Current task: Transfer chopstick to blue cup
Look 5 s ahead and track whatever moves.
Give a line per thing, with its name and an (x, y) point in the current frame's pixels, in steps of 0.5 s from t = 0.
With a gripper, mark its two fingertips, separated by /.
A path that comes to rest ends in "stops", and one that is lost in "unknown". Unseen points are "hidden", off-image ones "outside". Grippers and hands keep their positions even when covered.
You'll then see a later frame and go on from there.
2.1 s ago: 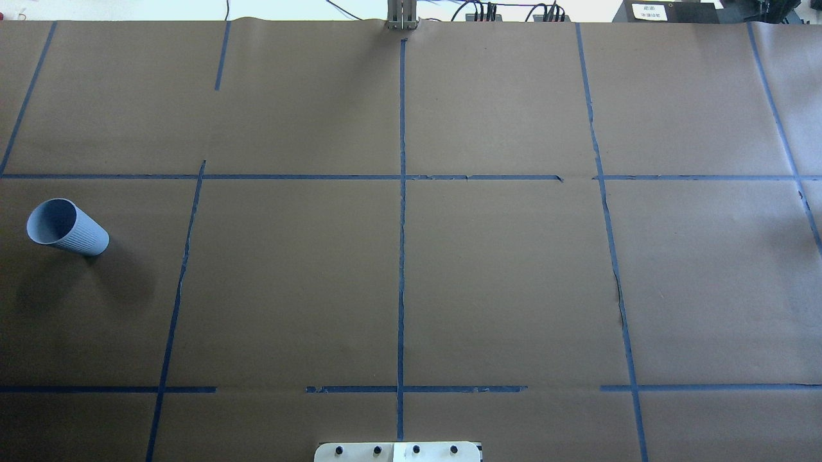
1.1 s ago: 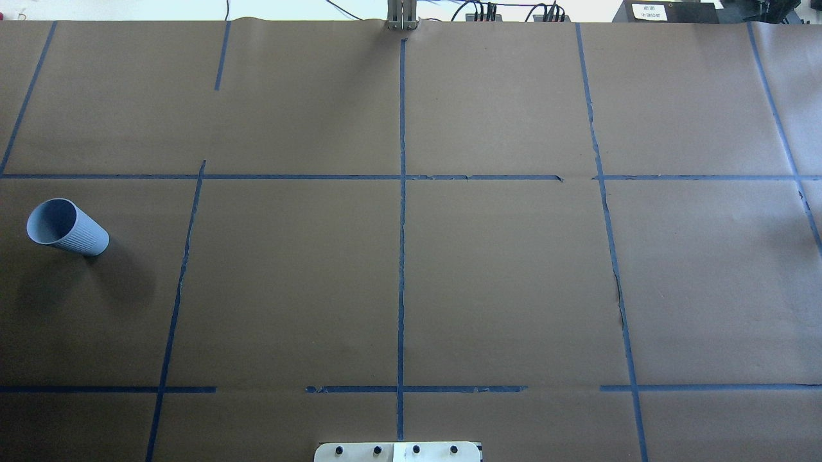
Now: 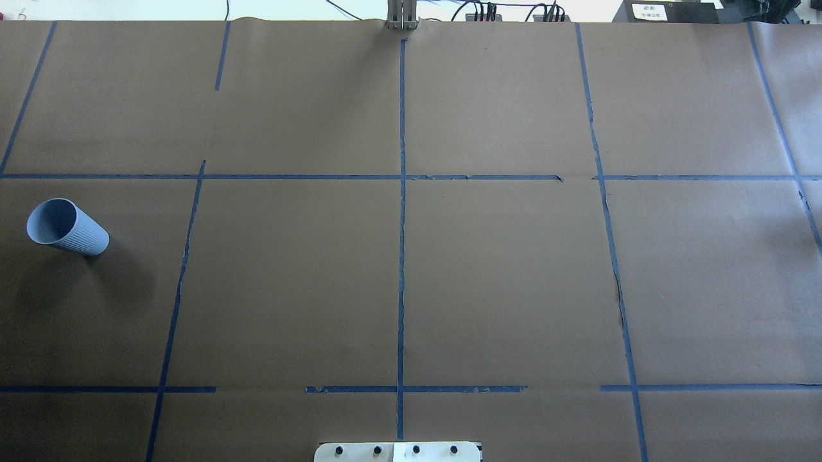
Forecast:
blue cup: (68, 227) (68, 227) (68, 227) (68, 227) (68, 227) (68, 227) (75, 219) (83, 209) (130, 198) (275, 192) (363, 220)
robot's left gripper: outside outside/(2, 206) outside/(34, 213) (2, 215)/(50, 209) (7, 223)/(55, 217) (12, 229)/(59, 225) (24, 231)/(55, 228) (47, 226)/(50, 226) (84, 185)/(87, 185) (250, 201)/(253, 200) (345, 229)/(347, 228)

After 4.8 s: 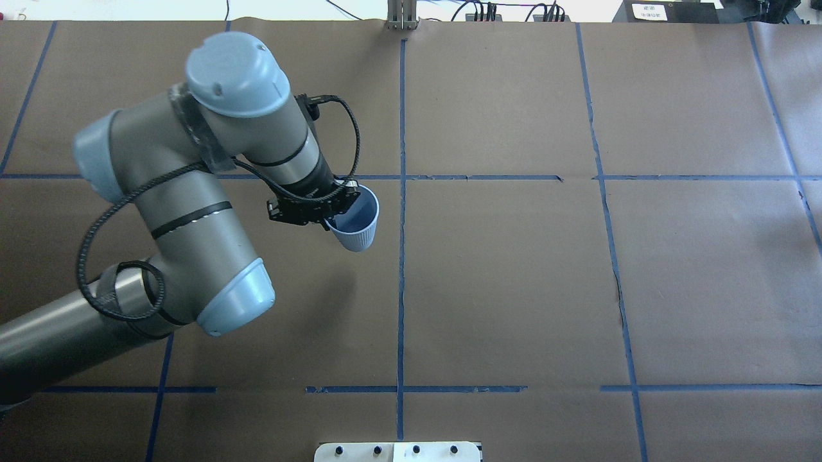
blue cup: (355, 218) (380, 223) (387, 227) (392, 231) stops
robot's left gripper: (325, 224)/(328, 224) (365, 233)/(368, 232) (374, 240)/(376, 239) (372, 242)/(381, 240) (349, 233)/(393, 222) (276, 215)/(333, 200) (198, 208)/(259, 192) (167, 210)/(232, 193) stops

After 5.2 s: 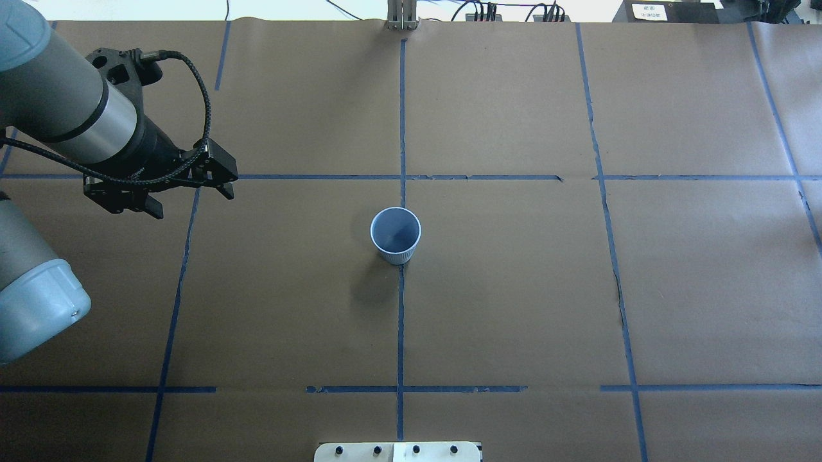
pink chopstick: hidden hidden hidden hidden hidden hidden hidden (746, 71) (616, 98) (464, 164) (396, 181)
robot's left gripper: (163, 211)/(228, 194) (163, 210)/(228, 193) (163, 211)/(227, 193) (163, 211)/(228, 193) (162, 212)/(227, 193) (150, 219)/(216, 200) (103, 212)/(171, 203) outside/(55, 189) outside outside outside
robot's right gripper: outside outside outside outside outside outside outside outside (626, 40)/(634, 41) (453, 119)/(460, 119) (387, 142)/(394, 142)

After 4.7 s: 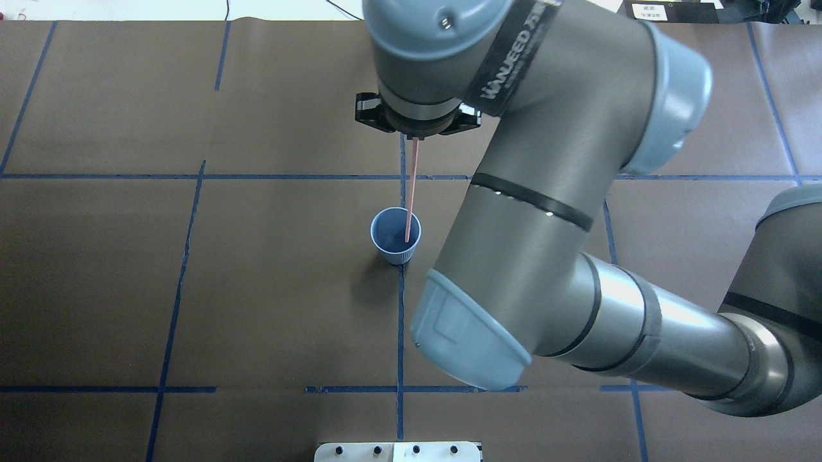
pink chopstick: (412, 182) (386, 180) (390, 185) (390, 191) (388, 197) (386, 203) stops
robot's right gripper: (415, 135)/(422, 136) (383, 141)/(389, 141) (388, 143)/(395, 143) (391, 158)/(397, 159) (380, 165)/(408, 166) (383, 151)/(446, 152) (554, 116)/(615, 107) (713, 120)/(768, 103) (809, 155)/outside outside outside

